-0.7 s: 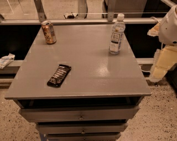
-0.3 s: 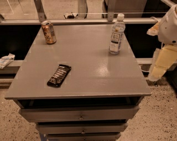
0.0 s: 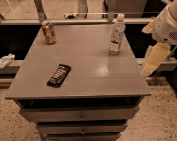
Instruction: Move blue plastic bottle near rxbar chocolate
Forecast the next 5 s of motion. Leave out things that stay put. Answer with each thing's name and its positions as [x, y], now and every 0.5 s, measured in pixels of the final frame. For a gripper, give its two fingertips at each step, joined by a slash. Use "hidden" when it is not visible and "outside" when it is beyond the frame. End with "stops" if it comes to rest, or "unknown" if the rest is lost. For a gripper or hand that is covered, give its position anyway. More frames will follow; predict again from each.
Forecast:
clear plastic bottle with white cap: [117, 36] [117, 36] [116, 35] [117, 35] [117, 35] [118, 35] [117, 34] [115, 33] [111, 34] [106, 36] [88, 40]
robot gripper: [144, 74]/[143, 31] [122, 59]/[128, 24] [112, 50]/[122, 18] [112, 47]/[125, 14] [111, 43]/[123, 16] [108, 40]/[119, 21] [107, 36]/[116, 22] [107, 33]/[114, 21] [105, 33]/[111, 22] [99, 34]/[105, 23] [80, 39]/[86, 28]

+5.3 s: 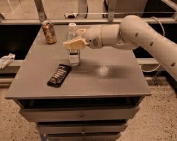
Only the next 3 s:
robot gripper: [64, 44]/[71, 34] [64, 44]/[71, 33] [63, 45]/[70, 34] [63, 48]/[70, 32] [68, 51]/[75, 30] [75, 53]/[83, 27] [82, 55]/[91, 25]

